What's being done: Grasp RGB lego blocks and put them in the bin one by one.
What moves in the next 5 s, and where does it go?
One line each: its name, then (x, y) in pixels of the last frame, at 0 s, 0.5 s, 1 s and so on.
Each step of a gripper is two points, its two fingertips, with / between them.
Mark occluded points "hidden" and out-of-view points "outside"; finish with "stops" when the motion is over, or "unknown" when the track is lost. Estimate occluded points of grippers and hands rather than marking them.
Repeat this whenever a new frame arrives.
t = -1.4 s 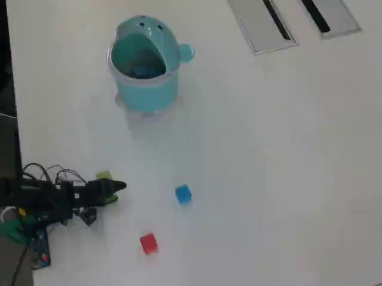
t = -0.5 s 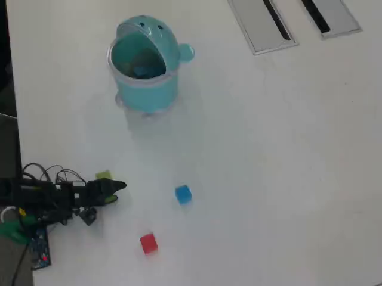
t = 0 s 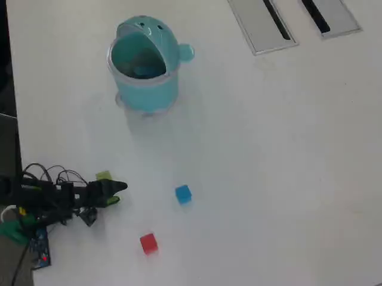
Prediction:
gripper: (127, 187)/(120, 196) (130, 184)/(127, 196) (131, 188)/(128, 204) (131, 192)/(128, 209) (131, 194)/(127, 211) (131, 201)/(125, 217) (130, 213)/(122, 228) (129, 216)/(121, 231) (137, 219)/(130, 234) (139, 224)/(134, 238) (142, 224)/(141, 238)

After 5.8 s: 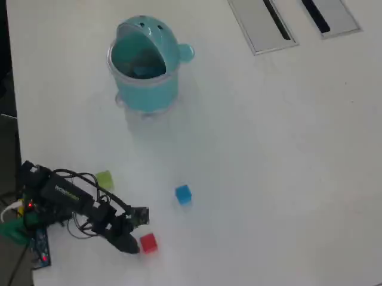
red block: (149, 243) (150, 243) (151, 244) (152, 244) (152, 244) (152, 247) (155, 237) (158, 220) (155, 194) (140, 163) (129, 134)
gripper: (140, 230)/(140, 246) (141, 224)/(143, 239) (145, 231)/(147, 246) (150, 235)/(152, 251) (154, 235)/(155, 250) (158, 240)/(157, 250) (163, 233)/(161, 243) (168, 216)/(167, 226) (165, 188)/(164, 198) (144, 154)/(146, 163) (127, 128)/(133, 135)

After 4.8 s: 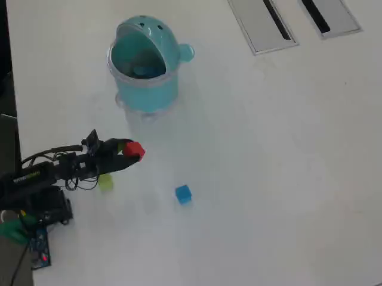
red block: (134, 151) (122, 108) (121, 71) (115, 44) (122, 36) (125, 39) hidden hidden hidden hidden hidden
gripper: (136, 141)/(140, 149) (120, 97)/(128, 103) (120, 59)/(128, 63) (111, 34)/(120, 37) (118, 26)/(126, 28) (123, 32)/(132, 34) (126, 44)/(139, 48) (138, 56)/(151, 61) (130, 73)/(142, 81) (119, 82)/(131, 91) (121, 90)/(132, 101)

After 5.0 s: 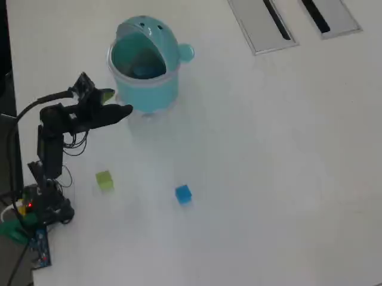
gripper: (121, 90)/(132, 101) (117, 112)/(127, 124) (108, 135)/(118, 146) (103, 151)/(114, 161) (96, 167)/(106, 177) (94, 173)/(104, 183) (99, 175)/(109, 185) (103, 177)/(111, 188) (106, 176)/(114, 186) (111, 179)/(116, 186) (110, 173)/(115, 179)

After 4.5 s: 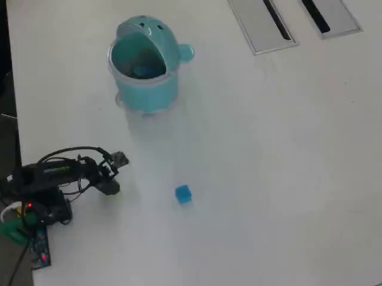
green block: hidden hidden hidden (114, 145) (117, 119) (119, 95) (121, 81) hidden hidden hidden hidden
gripper: (111, 179)/(116, 186) (110, 173)/(115, 179) (108, 161)/(113, 168) (113, 137)/(119, 143) (114, 114)/(121, 121) (114, 87)/(122, 93) (119, 65)/(128, 71) (124, 49)/(132, 54) (125, 48)/(138, 56) (103, 57)/(118, 64) (89, 77)/(105, 86)

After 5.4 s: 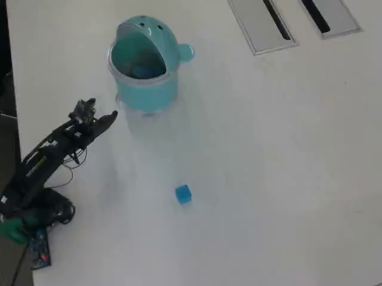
gripper: (100, 98)/(113, 108) (116, 118)/(127, 129) (139, 142)/(146, 154) (163, 160)/(168, 172) (177, 177)/(181, 190) (182, 184)/(186, 197) (183, 189)/(186, 200) (188, 168)/(190, 177) (186, 158)/(190, 171) (181, 170)/(185, 182) (182, 177)/(186, 189)

